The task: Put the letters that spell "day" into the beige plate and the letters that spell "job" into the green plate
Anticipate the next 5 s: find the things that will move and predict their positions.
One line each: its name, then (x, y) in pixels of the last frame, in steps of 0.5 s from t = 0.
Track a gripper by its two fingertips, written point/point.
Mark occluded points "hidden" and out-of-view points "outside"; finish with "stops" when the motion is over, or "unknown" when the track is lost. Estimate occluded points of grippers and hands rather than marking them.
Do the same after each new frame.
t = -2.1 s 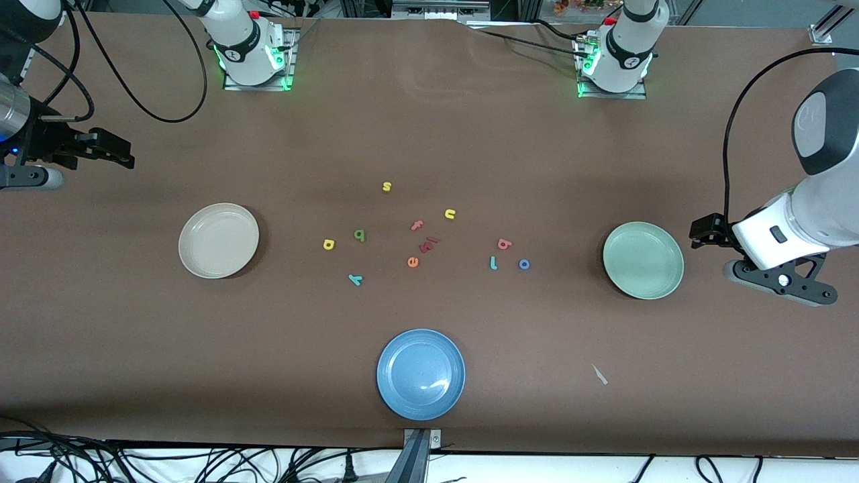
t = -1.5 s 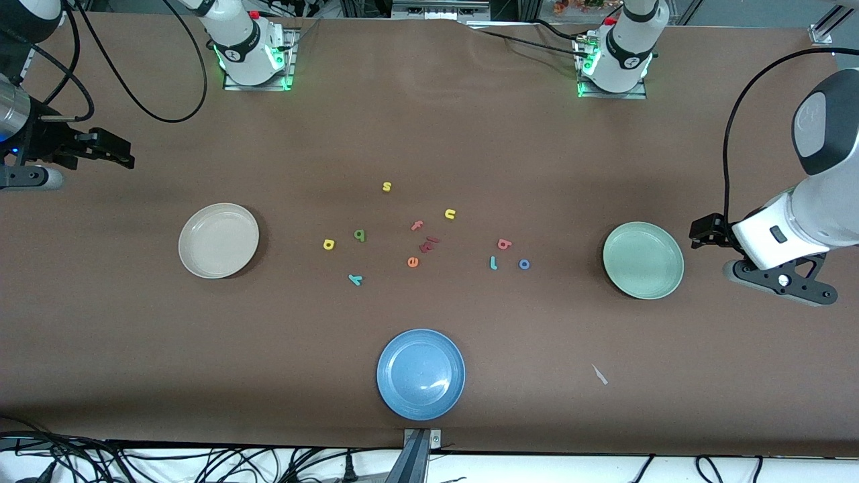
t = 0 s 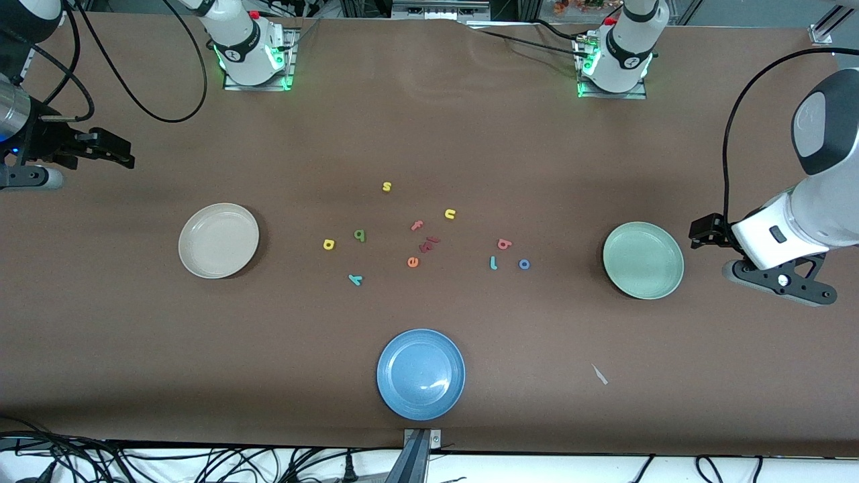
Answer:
robot's left gripper: (697, 241)/(752, 256) (697, 241)/(752, 256) (697, 241)/(751, 256) (697, 241)/(751, 256) (697, 241)/(751, 256) (695, 241)/(749, 256) (694, 240)/(748, 256) (692, 240)/(746, 256) (689, 240)/(743, 256) (687, 248)/(742, 250) (662, 244)/(710, 248)
robot's right gripper: (79, 165)/(131, 164) (80, 165)/(132, 163) (86, 165)/(137, 163) (94, 167)/(145, 165) (106, 166)/(157, 162) (127, 168)/(177, 162) (171, 177)/(220, 175) (233, 207)/(277, 208) (278, 224)/(317, 227) (298, 233)/(333, 237) (305, 242)/(340, 246)

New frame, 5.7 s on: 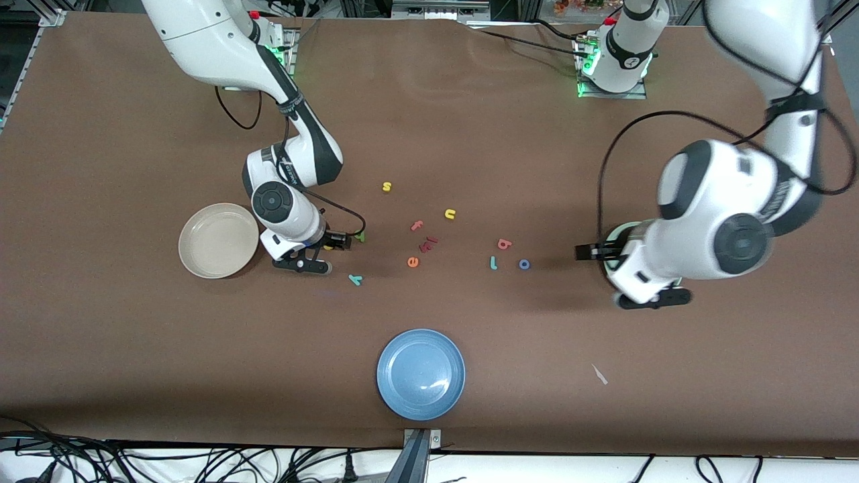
yellow letter d: (329, 244) (329, 244) hidden hidden hidden (230, 231) stops
robot's left gripper: (582, 251)/(625, 246) (506, 248)/(544, 240) (489, 236)/(520, 230) (492, 238)/(518, 234) (492, 241)/(516, 237) (494, 242)/(518, 239) (494, 242)/(515, 240) (496, 242)/(513, 240) (498, 242)/(511, 240) (499, 244)/(512, 242) (566, 253)/(580, 251)
robot's right gripper: (314, 243)/(342, 246) (317, 244)/(338, 246) (321, 245)/(332, 247) (321, 245)/(330, 246) (273, 240)/(284, 240) (225, 233)/(235, 231) (211, 238)/(241, 231) (260, 231)/(297, 227) (305, 229)/(340, 231) (336, 230)/(370, 233) (341, 233)/(372, 236)

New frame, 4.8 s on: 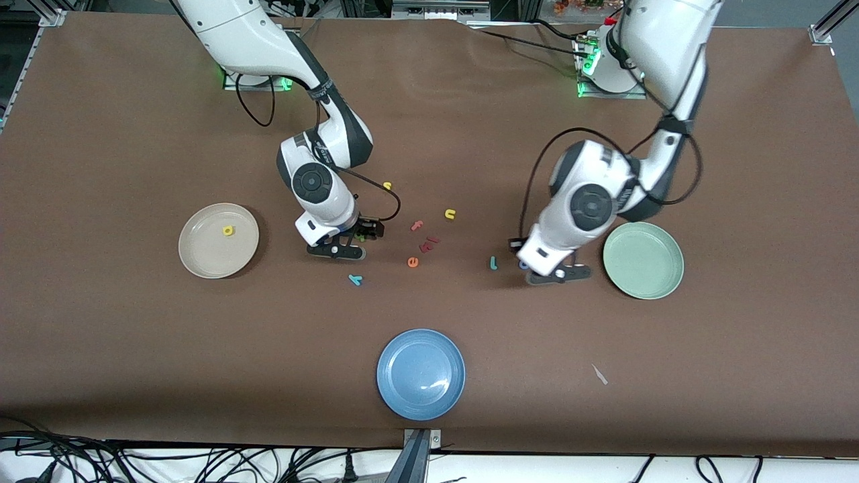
green letter a: (360, 235) (360, 235) hidden hidden hidden hidden hidden (247, 233) hidden (247, 233) (247, 233)
robot's left gripper: (523, 249)/(537, 247) (615, 257)/(630, 256) (635, 253)/(649, 252) (625, 257)/(656, 256) (601, 270)/(641, 268) (555, 266)/(593, 259) (550, 268)/(588, 261) (525, 270)/(559, 262) (516, 263)/(543, 256) (514, 264)/(537, 257) (515, 262)/(535, 256)
robot's right gripper: (340, 233)/(373, 236) (345, 234)/(370, 237) (351, 236)/(364, 237) (354, 238)/(364, 239) (331, 242)/(342, 243) (278, 240)/(288, 238) (231, 239)/(241, 236) (221, 245)/(248, 234) (256, 252)/(289, 233) (296, 263)/(325, 241) (324, 274)/(351, 249)

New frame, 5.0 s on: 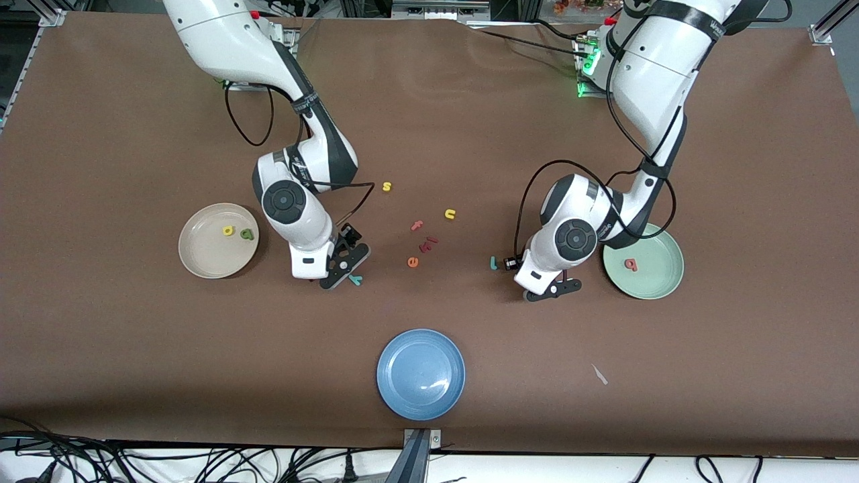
robot's left gripper: (515, 262)/(535, 256) (516, 262)/(533, 257) (519, 264)/(530, 260) (520, 263)/(529, 261) (538, 266)/(548, 264) (614, 252)/(625, 250) (655, 246)/(664, 245) (652, 247)/(673, 245) (622, 263)/(660, 259) (538, 270)/(574, 261) (483, 264)/(509, 259)
robot's right gripper: (324, 274)/(351, 249) (327, 279)/(350, 252) (331, 285)/(354, 257) (337, 287)/(358, 262) (343, 286)/(360, 266) (346, 285)/(361, 267) (351, 281)/(359, 272) (354, 278)/(357, 274) (353, 276)/(357, 272) (335, 270)/(339, 266) (263, 256)/(268, 253)

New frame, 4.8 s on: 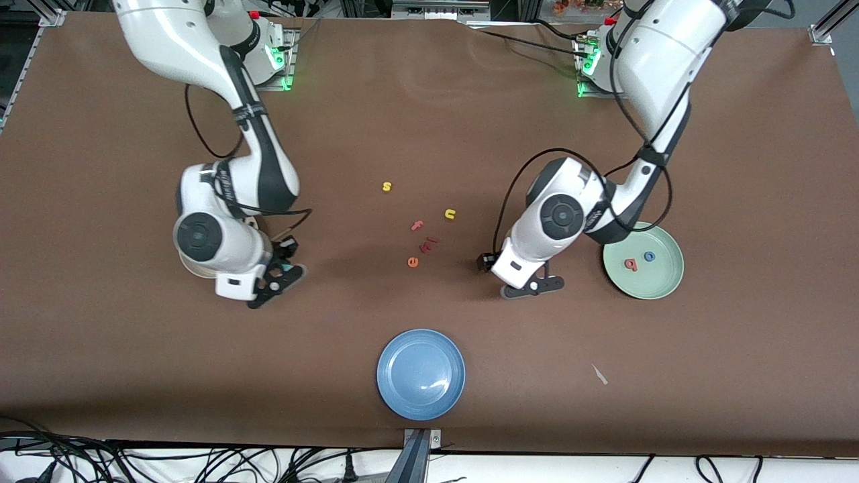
robot's left gripper: (489, 267)/(519, 260) (486, 264)/(512, 260) (480, 258)/(502, 255) (481, 259)/(502, 256) (485, 261)/(501, 258) (489, 266)/(504, 263) (490, 266)/(501, 264) (493, 266)/(498, 265) (502, 272)/(507, 271) (569, 266)/(575, 266) (614, 258)/(619, 258)
robot's right gripper: (281, 264)/(286, 261) (237, 244)/(242, 241) (213, 242)/(229, 237) (207, 234)/(245, 226) (224, 221)/(264, 217) (247, 206)/(289, 204) (199, 187)/(245, 186) (133, 161)/(183, 160) (96, 153)/(148, 153) (89, 144)/(142, 144) (86, 144)/(138, 144)

